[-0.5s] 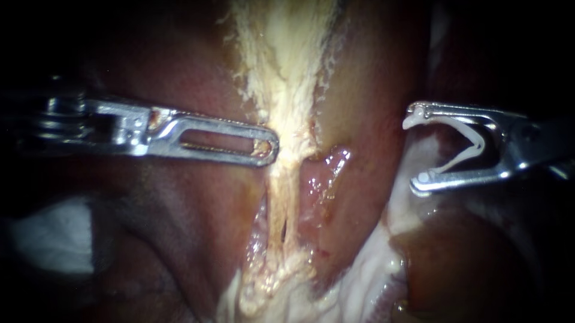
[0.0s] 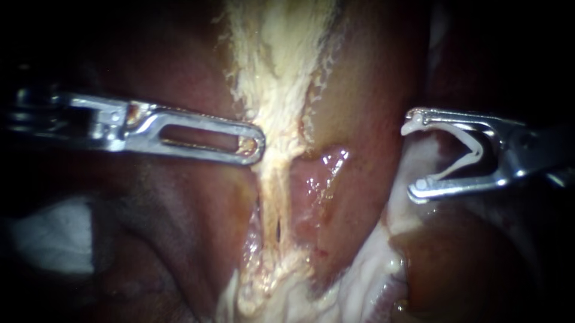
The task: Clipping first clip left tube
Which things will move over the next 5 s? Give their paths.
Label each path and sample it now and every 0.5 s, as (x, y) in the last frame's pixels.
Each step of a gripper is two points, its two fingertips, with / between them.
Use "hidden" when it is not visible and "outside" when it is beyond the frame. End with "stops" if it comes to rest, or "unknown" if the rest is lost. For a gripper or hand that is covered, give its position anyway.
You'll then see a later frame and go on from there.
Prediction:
white surgical clip: (447, 148) (394, 188) (341, 228) (306, 240) (289, 244) (276, 247) (267, 252) (266, 272) (252, 277) (242, 271) (235, 263)
pale yellow gallbladder with tubes: (279, 92) (273, 92) (267, 92) stops
left gripper: (264, 144)/(260, 147) (248, 142)/(243, 145) (232, 140)/(227, 144) (230, 141)/(225, 144) (229, 142)/(225, 146) (230, 144)/(225, 148) (232, 149)/(228, 152) (230, 144)/(225, 147) (233, 142)/(229, 146) (236, 141)/(231, 144) (237, 140)/(233, 143)
right gripper: (406, 115)/(411, 192) (356, 154)/(358, 228) (305, 194)/(305, 265) (273, 210)/(273, 272) (257, 215)/(256, 276) (246, 219)/(243, 279) (237, 222)/(232, 283) (234, 243)/(232, 308) (216, 251)/(221, 310) (208, 253)/(211, 295) (203, 254)/(201, 276)

